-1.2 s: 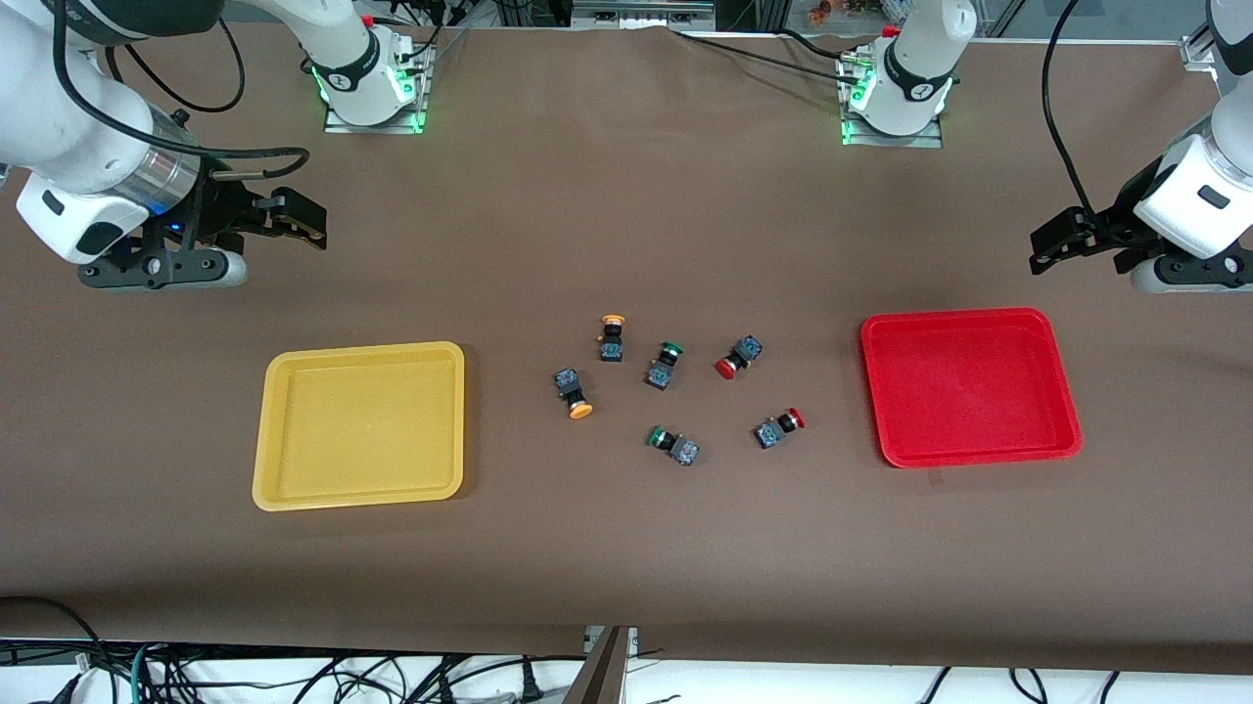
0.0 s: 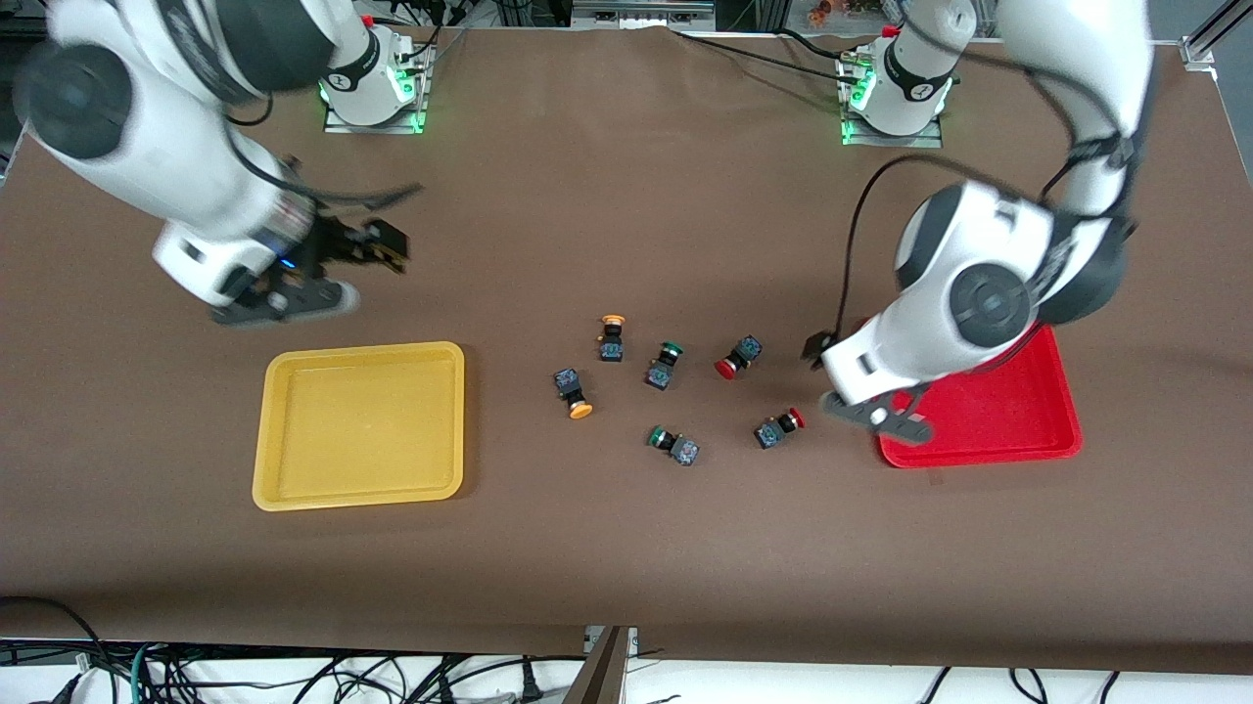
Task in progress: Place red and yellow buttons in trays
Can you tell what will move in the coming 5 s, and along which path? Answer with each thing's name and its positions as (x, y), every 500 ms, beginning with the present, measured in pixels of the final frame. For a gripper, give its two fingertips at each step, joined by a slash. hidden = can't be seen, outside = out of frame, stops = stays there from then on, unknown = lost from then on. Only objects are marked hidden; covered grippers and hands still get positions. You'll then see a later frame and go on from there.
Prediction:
yellow push button: (572, 393) (572, 393) hidden hidden hidden hidden hidden hidden hidden (394, 436) (394, 436)
red push button: (779, 426) hidden hidden hidden hidden hidden hidden (938, 368) hidden hidden (938, 368)
robot's left gripper: (815, 366)/(875, 387) (761, 432)/(802, 470) (746, 405)/(781, 442) (773, 406)/(791, 425) (932, 362)/(953, 379) (920, 359)/(950, 390) (790, 329)/(834, 368) (705, 337)/(743, 367) (726, 339)/(745, 354) (870, 341)/(890, 356) (993, 397)/(1009, 414)
robot's right gripper: (330, 283)/(401, 272) (487, 390)/(544, 376) (538, 401)/(589, 390) (552, 399)/(599, 390) (541, 402)/(563, 398) (402, 431)/(425, 422) (367, 447)/(399, 435) (425, 408)/(479, 400) (541, 339)/(592, 347) (587, 318)/(635, 328) (595, 323)/(622, 328)

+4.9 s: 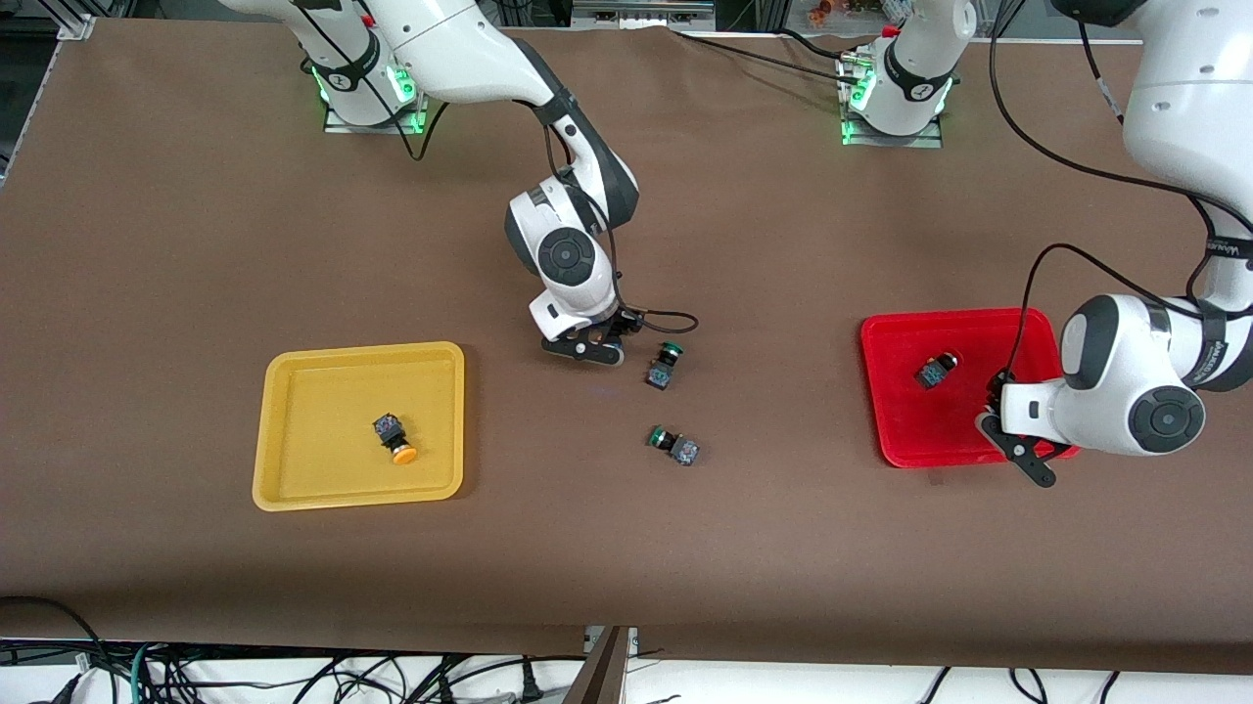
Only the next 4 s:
robot's left gripper: (992, 395)/(1009, 411) (974, 392)/(1010, 431) (957, 337)/(1023, 373) (1026, 267)/(1107, 273) (1016, 258)/(1092, 262) stops
robot's right gripper: (593, 322)/(626, 328) (565, 340)/(587, 343) (445, 388)/(469, 385) (396, 409)/(434, 403) (392, 385)/(450, 379) (282, 290)/(354, 280) (252, 260)/(324, 250) (230, 260)/(304, 251) (219, 252)/(295, 243)

